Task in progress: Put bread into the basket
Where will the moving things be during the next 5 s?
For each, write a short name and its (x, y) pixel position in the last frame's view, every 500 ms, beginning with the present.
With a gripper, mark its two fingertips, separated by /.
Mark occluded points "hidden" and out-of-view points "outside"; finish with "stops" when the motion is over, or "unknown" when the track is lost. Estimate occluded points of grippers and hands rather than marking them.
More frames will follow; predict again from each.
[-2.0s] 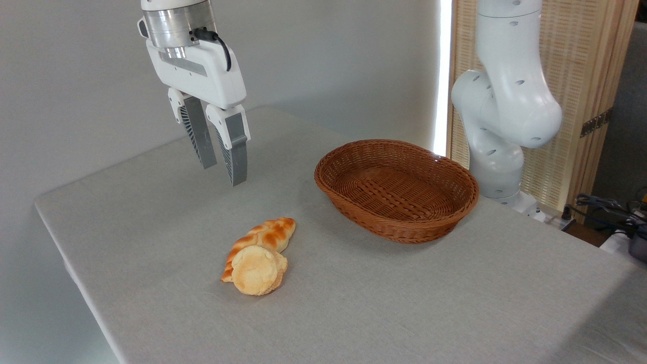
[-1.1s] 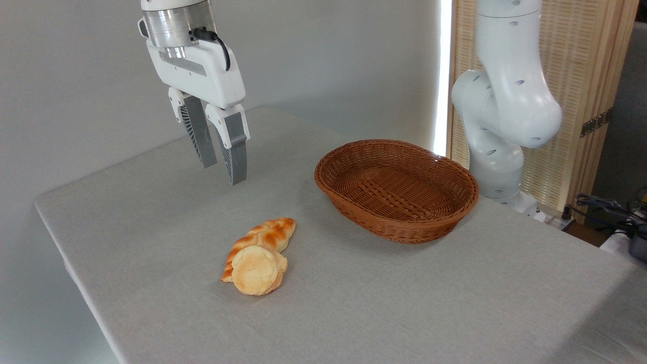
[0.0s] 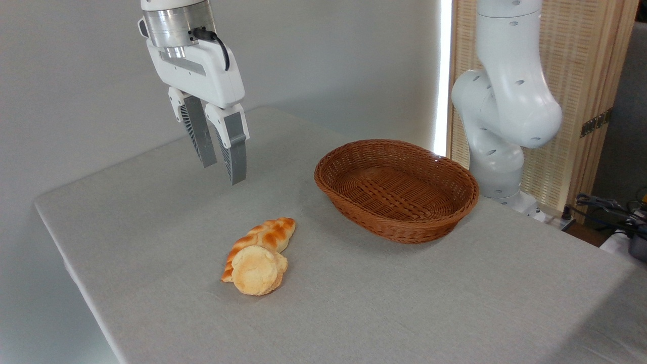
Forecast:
white gripper with gray fingers: (210, 165)/(239, 182) (212, 164)/(240, 181) (212, 164)/(241, 181) (212, 166)/(240, 182) (213, 168)/(241, 185) (220, 183)/(247, 201) (231, 224)/(260, 244) (237, 244)/(265, 266) (243, 256)/(270, 278) (246, 257)/(271, 280) (244, 253)/(267, 276)

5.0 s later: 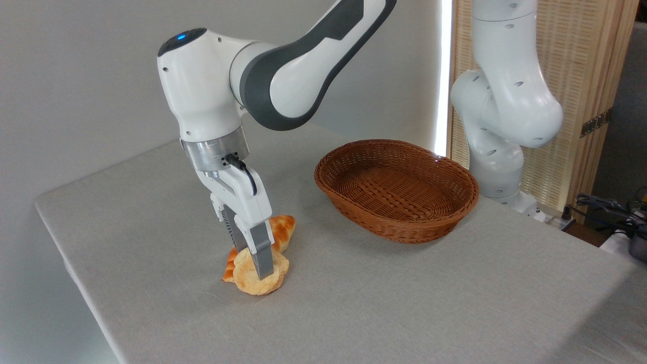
round golden bread bun: (260, 270) (258, 273) (260, 275) (260, 275) (260, 275) (258, 273) (241, 247) (249, 194) (278, 156) (317, 148) (340, 168)
white gripper with gray fingers: (244, 253)/(267, 276) (240, 254)/(257, 268) (243, 259)/(261, 275) (244, 260)/(261, 276) (245, 260)/(260, 275) (248, 262)/(258, 272) (231, 234)/(241, 245) (238, 181)/(251, 193) (265, 143)/(281, 155) (304, 136)/(321, 146) (320, 142)/(345, 153)

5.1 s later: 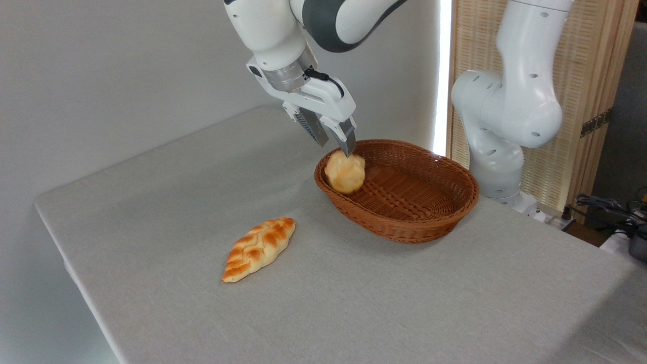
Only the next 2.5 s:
white gripper with gray fingers: (323, 144)/(350, 155) (319, 142)/(353, 156) (275, 144)/(305, 163) (242, 148)/(272, 170) (223, 153)/(253, 176) (205, 155)/(238, 178)

